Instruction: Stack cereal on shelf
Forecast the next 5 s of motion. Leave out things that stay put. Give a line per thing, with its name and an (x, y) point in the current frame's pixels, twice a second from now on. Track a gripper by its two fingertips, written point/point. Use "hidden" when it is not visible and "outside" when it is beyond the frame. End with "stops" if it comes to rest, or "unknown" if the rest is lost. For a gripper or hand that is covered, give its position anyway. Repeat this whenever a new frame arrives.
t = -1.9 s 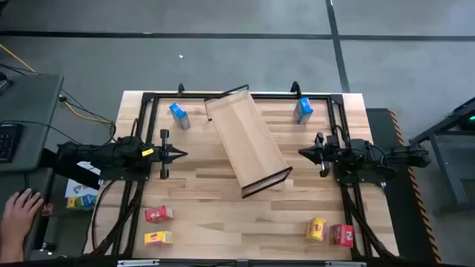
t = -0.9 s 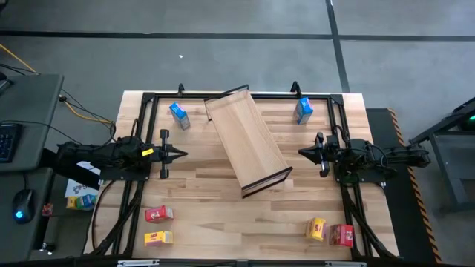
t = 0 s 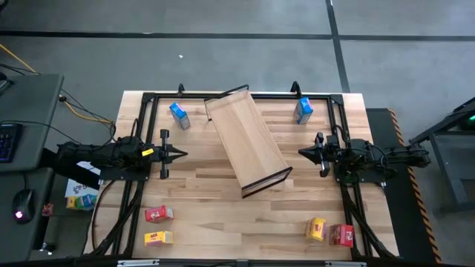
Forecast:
robot's right gripper: (298, 152)/(298, 152) (298, 152)/(298, 152) (298, 152)/(298, 152) (298, 152)/(298, 152) (298, 152)/(298, 152) (298, 152)/(298, 152) (298, 152)/(298, 152) (298, 152)/(298, 152) (325, 115)/(325, 115) (301, 108)/(301, 108) (295, 98)/(299, 97)

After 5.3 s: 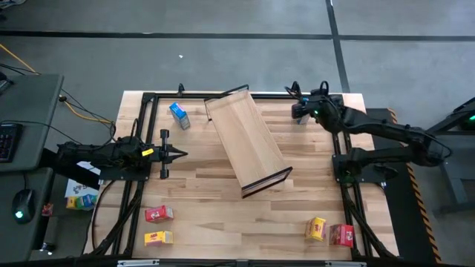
blue cereal box: (303, 111) (303, 111) (303, 111) (303, 111) (303, 111) (288, 125) (278, 137) (277, 148) (279, 155) (278, 157) (276, 158)
robot's right gripper: (298, 100)/(311, 97) (298, 101)/(312, 99) (296, 108)/(309, 105) (297, 109)/(309, 107) (300, 108)/(305, 107) (288, 112)/(291, 109) (281, 138)/(285, 134) (277, 150)/(283, 146) (280, 153)/(285, 149) (277, 154)/(283, 151) (276, 157)/(281, 154)

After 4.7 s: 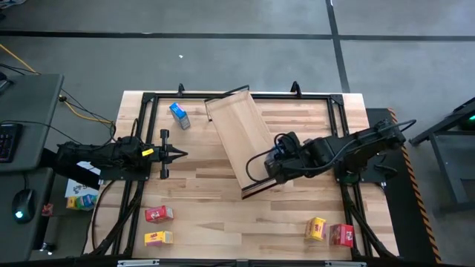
robot's right gripper: (276, 157)/(281, 154) (276, 157)/(281, 154) (275, 156)/(281, 153) (273, 157)/(283, 151) (272, 157)/(282, 151) (269, 155)/(277, 146) (280, 126)/(290, 117) (299, 108)/(311, 101) (293, 109)/(302, 103) (285, 106)/(292, 97) (287, 107)/(293, 98)

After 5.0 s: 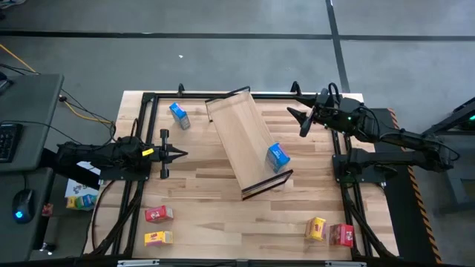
robot's left gripper: (188, 154)/(188, 154) (188, 154)/(188, 154) (186, 150)/(186, 150) (173, 112)/(180, 122) (168, 99)/(181, 109) (179, 102)/(178, 117) (182, 108)/(175, 121) (181, 104)/(174, 117) (183, 107)/(176, 120) (180, 112)/(174, 122) (180, 114)/(176, 121)
robot's right gripper: (287, 107)/(293, 98) (287, 107)/(293, 98) (289, 108)/(295, 98) (290, 111)/(296, 101) (288, 112)/(294, 103) (289, 115)/(295, 105) stops

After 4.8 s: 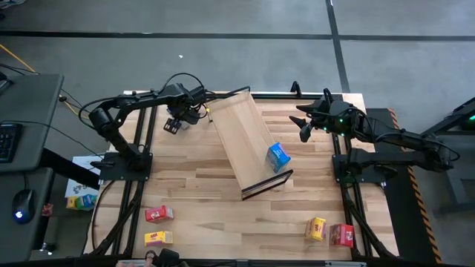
blue cereal box: (180, 116) hidden hidden hidden (224, 143) (235, 160) (237, 160) (241, 159) (248, 159) (255, 159) (260, 159)
robot's left gripper: (181, 113)/(175, 122) (177, 115)/(175, 120) (170, 100)/(168, 105) (191, 90)/(190, 97) (228, 154)/(223, 157) (236, 163)/(231, 165) (239, 160)/(232, 163) (245, 157)/(235, 162) (249, 159)/(239, 164) (252, 155)/(243, 160) (249, 153)/(240, 160)

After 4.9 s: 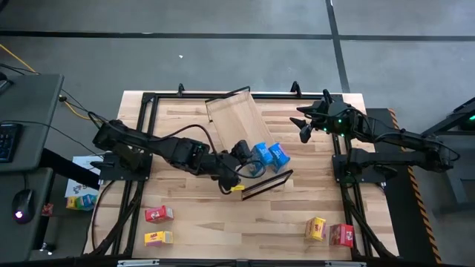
robot's left gripper: (251, 155)/(242, 160) (229, 152)/(224, 162) (233, 160)/(233, 160) (240, 160)/(240, 160) (242, 155)/(242, 155) (244, 155)/(244, 155) (245, 155)/(245, 155) (247, 156)/(247, 156) (248, 156)/(248, 156) (250, 150)/(250, 150) (232, 149)/(232, 149)

